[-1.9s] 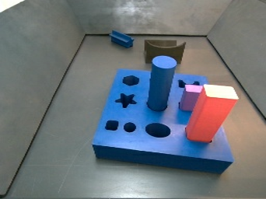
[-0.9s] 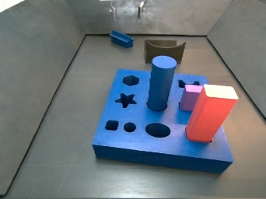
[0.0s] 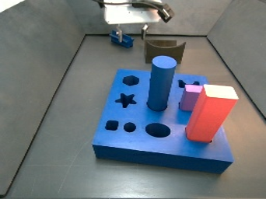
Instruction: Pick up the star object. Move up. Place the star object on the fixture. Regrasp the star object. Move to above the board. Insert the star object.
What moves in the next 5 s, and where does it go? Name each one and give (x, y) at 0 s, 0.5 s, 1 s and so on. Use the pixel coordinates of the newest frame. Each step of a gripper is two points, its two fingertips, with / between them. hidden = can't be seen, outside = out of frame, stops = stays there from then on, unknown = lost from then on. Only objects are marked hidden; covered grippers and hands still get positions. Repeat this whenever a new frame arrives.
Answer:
blue star peg: (122, 39) (122, 39) (122, 39) (122, 39) (122, 40) (123, 37) (122, 30) (122, 22) (122, 12) (125, 5) (133, 4)
gripper: (142, 40)/(123, 42) (140, 41)/(122, 43) (133, 42)/(115, 45) (133, 44)/(115, 47) (129, 45)/(120, 46) (128, 45)/(120, 46) (129, 37)/(120, 39) (129, 28)/(121, 29) (130, 17)/(121, 19) (129, 5)/(120, 6) outside/(123, 1)

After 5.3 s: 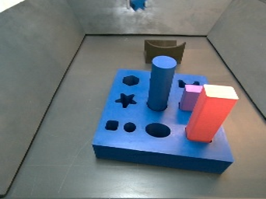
blue star peg: (138, 3) (153, 6) (162, 1) (164, 3) (166, 4) (166, 16) (164, 33) (165, 41) stops
gripper: (145, 7)/(133, 9) (159, 10)/(147, 11) (169, 5)/(156, 7) (176, 5)/(163, 6) (176, 5)/(163, 6) (174, 17)/(161, 17) (172, 38)/(161, 37) (172, 47)/(161, 47) (180, 42)/(155, 41) (184, 23)/(157, 22) (190, 5)/(160, 2)

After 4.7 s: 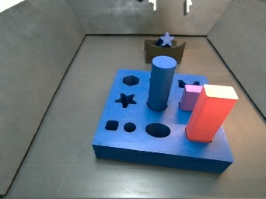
gripper: (185, 15)/(158, 14) (192, 2)/outside (191, 2)/outside (189, 2)/outside outside outside outside (181, 6)/(154, 5) (177, 26)/(152, 26) (175, 41)/(151, 42) (169, 41)/(158, 41)

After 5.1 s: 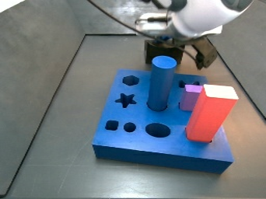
blue star peg: (164, 37) (164, 14) (163, 0) hidden hidden hidden hidden hidden hidden (127, 47) (128, 68)
gripper: (169, 36)/(158, 36) (170, 13)/(159, 13) outside outside outside outside outside outside (138, 9)/(114, 6) (140, 45)/(119, 39) (141, 72)/(124, 65)

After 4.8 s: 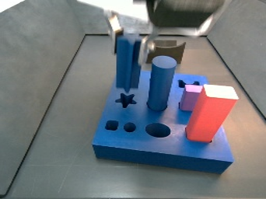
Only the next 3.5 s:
blue star peg: (128, 63) (127, 74) (126, 81) (125, 81) (123, 81) (120, 81) (118, 82) (118, 84)
blue board with shaped holes: (161, 118) (161, 118) (161, 118) (159, 119) (157, 120) (154, 121) (153, 122) (152, 122)
blue cylinder peg: (161, 84) (161, 84) (161, 84) (159, 85) (158, 86) (155, 86) stops
purple block peg: (191, 98) (191, 98) (191, 98) (189, 99) (187, 100) (185, 101) (183, 102) (183, 102)
red rectangular peg: (210, 113) (210, 113) (210, 113) (208, 115) (206, 116) (203, 117) (201, 119) (200, 119)
gripper: (140, 64)/(122, 57) (139, 74)/(123, 67) (137, 82)/(123, 73) (136, 82)/(124, 72) (133, 82)/(121, 73) (129, 83)/(117, 73) (127, 82)/(115, 73) (124, 93)/(113, 84)

